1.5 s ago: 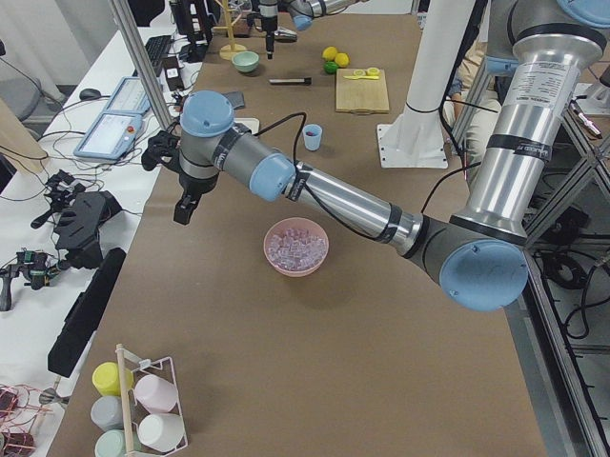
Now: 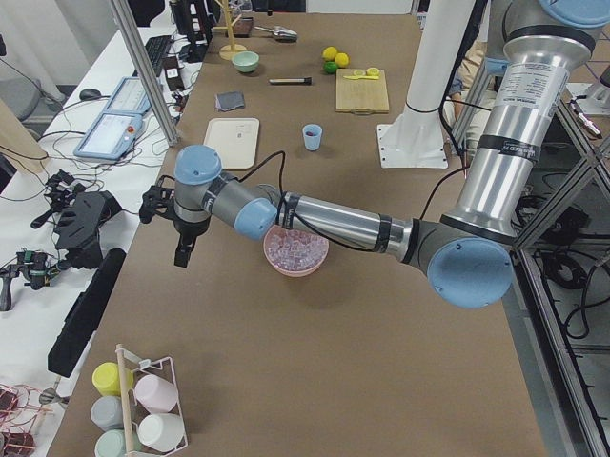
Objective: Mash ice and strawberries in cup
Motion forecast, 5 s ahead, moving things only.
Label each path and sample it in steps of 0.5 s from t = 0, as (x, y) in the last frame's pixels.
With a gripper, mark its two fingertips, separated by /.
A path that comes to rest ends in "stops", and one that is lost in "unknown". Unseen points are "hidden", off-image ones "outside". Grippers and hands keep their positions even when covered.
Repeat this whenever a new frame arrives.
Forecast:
robot's left gripper: (183, 265)/(193, 236) (184, 276)/(189, 245) (181, 273)/(185, 243) (182, 275)/(186, 245) (183, 275)/(185, 245) (183, 282)/(183, 253) (188, 292)/(188, 263) (192, 297)/(191, 267) (193, 297)/(192, 267) (189, 295)/(190, 265) (196, 306)/(199, 275)
robot's right gripper: (269, 18)/(266, 7) (270, 22)/(267, 11) (272, 23)/(270, 13) (277, 22)/(276, 14) stops

